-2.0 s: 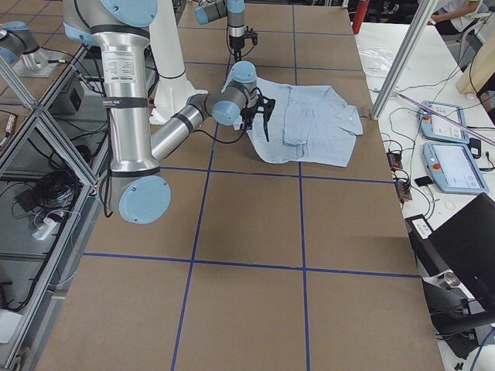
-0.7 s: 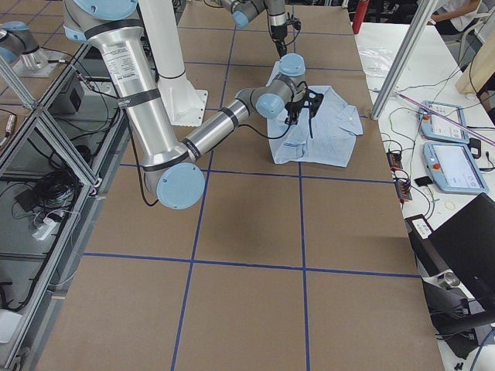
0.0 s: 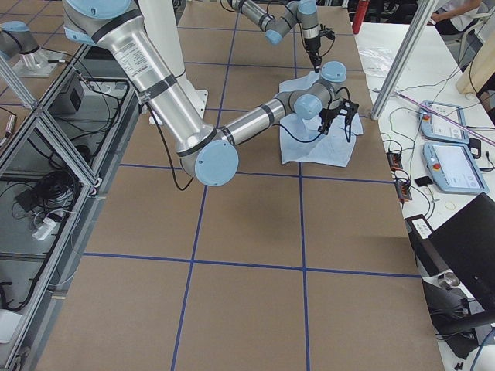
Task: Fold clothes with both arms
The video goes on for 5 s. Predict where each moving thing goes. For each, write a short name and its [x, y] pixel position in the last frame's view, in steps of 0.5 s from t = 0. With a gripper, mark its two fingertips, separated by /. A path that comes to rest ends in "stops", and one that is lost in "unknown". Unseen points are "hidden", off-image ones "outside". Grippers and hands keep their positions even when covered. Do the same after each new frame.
light blue shirt: [319, 123] [320, 123] [320, 124] [320, 124] [320, 125] [320, 125] [320, 125] [320, 125] [320, 125] [320, 125] [311, 130]
robot's left gripper: [315, 72]/[315, 72] [321, 75]/[321, 75] [323, 77]/[323, 77] stops
robot's right gripper: [323, 133]/[323, 133] [332, 137]/[332, 137] [336, 142]/[336, 143] [339, 139]/[338, 140] [340, 139]/[337, 146] [333, 138]/[328, 154] [303, 145]/[299, 161] [293, 150]/[290, 164] [291, 153]/[289, 164] [289, 156]/[287, 164] [288, 159]/[288, 159]

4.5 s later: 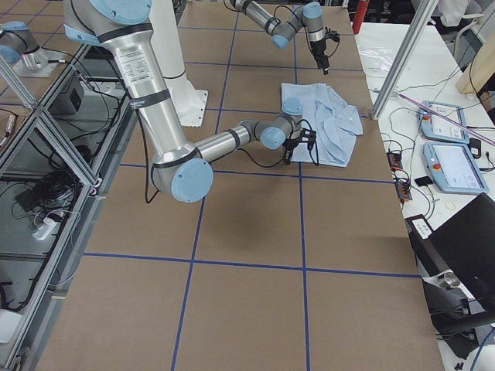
light blue shirt: [320, 125] [310, 131] [300, 136] [282, 140] [261, 144] [250, 145] stops
robot's left gripper: [320, 69]/[325, 75] [320, 69]/[325, 75] [318, 67]/[324, 72] [315, 64]/[321, 68] [314, 63]/[320, 67] [306, 69]/[311, 74] [289, 83]/[292, 88] [272, 90]/[276, 96] [265, 96]/[268, 103] stops
robot's right gripper: [289, 156]/[287, 164] [288, 159]/[287, 159] [264, 155]/[264, 155] [225, 143]/[225, 143] [192, 131]/[192, 132] [204, 116]/[204, 130] [248, 106]/[248, 125] [267, 115]/[265, 134] [270, 118]/[268, 137] stops

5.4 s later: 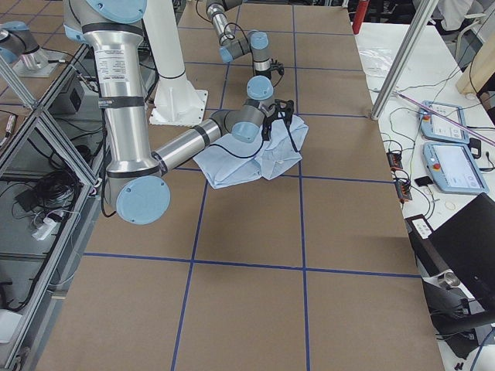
light blue shirt: [250, 145] [252, 144] [265, 135] [273, 131] [281, 126] [285, 124] stops
robot's left gripper: [266, 101]/[267, 104] [269, 102]/[269, 102] [285, 94]/[285, 94] [310, 94]/[310, 94] [326, 95]/[326, 95] [331, 96]/[331, 96] [330, 88]/[333, 93] [316, 73]/[318, 78] [307, 65]/[309, 69] stops
robot's right gripper: [271, 118]/[269, 137] [271, 119]/[269, 138] [272, 121]/[269, 140] [272, 120]/[269, 140] [271, 121]/[269, 140] [271, 119]/[269, 139] [271, 119]/[268, 139] [267, 118]/[265, 135] [253, 113]/[252, 127] [244, 115]/[246, 126] [241, 121]/[244, 131]

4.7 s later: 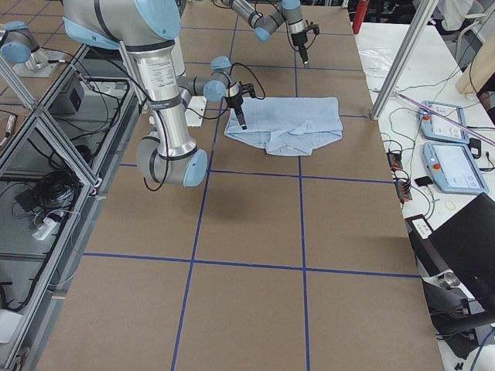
robot's right gripper: [242, 118]/[245, 128] [240, 122]/[244, 131] [238, 124]/[243, 133] [238, 126]/[243, 135] [240, 131]/[246, 139] [243, 140]/[249, 149] [246, 138]/[252, 148] [258, 122]/[265, 131] [266, 124]/[273, 133] [266, 128]/[273, 137] [267, 132]/[274, 141]

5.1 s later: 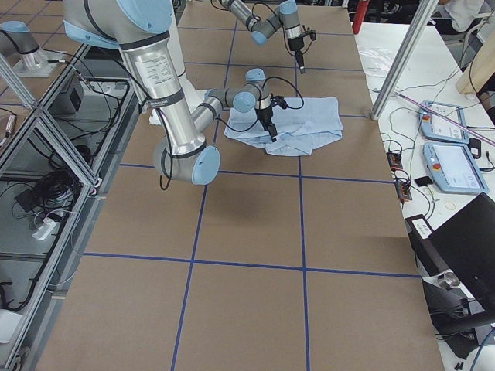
robot's left gripper: [301, 69]/[302, 74] [300, 71]/[301, 75] [300, 71]/[301, 75] [284, 77]/[286, 80] [253, 82]/[256, 87] [235, 89]/[239, 96] [230, 93]/[233, 100] [232, 95]/[235, 101] [233, 97]/[235, 103] stops
robot's right gripper: [268, 133]/[275, 142] [275, 146]/[283, 155] [280, 143]/[289, 153] [273, 133]/[281, 146] [264, 129]/[268, 143] [258, 121]/[259, 137] stops

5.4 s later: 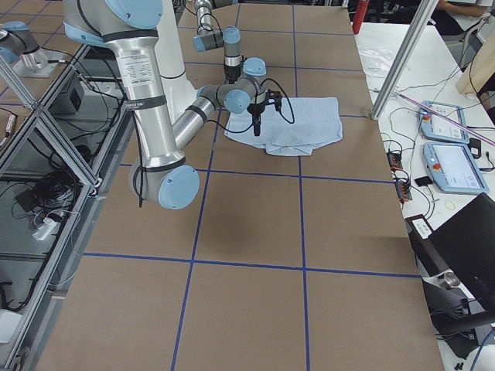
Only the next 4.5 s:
robot's right gripper: [256, 120]/[257, 135] [253, 114]/[249, 129] [245, 114]/[235, 126] [238, 119]/[226, 129] [236, 125]/[224, 134] [231, 128]/[219, 137] [232, 127]/[220, 136] stops

